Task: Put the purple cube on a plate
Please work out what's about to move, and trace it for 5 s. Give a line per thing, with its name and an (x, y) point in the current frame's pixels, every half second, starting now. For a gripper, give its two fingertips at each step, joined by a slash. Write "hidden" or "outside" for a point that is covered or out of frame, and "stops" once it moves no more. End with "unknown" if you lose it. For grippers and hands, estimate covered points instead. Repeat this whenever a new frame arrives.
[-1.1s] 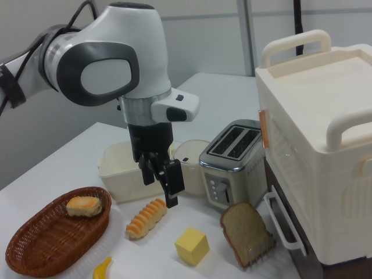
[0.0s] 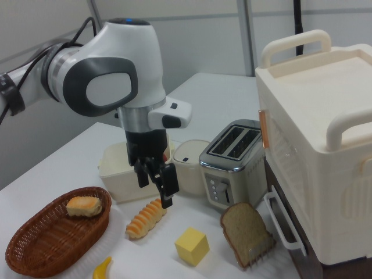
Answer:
gripper: (167, 206)/(146, 187) (149, 220)/(128, 202) (147, 258)/(124, 244) (156, 276)/(123, 273) outside outside outside outside (170, 274)/(152, 270) outside outside

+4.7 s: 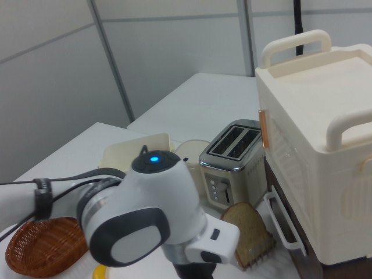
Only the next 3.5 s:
gripper: outside outside outside outside (172, 210)/(153, 191) (140, 182)/(120, 167) (160, 186)/(140, 170) (160, 195)/(140, 178)

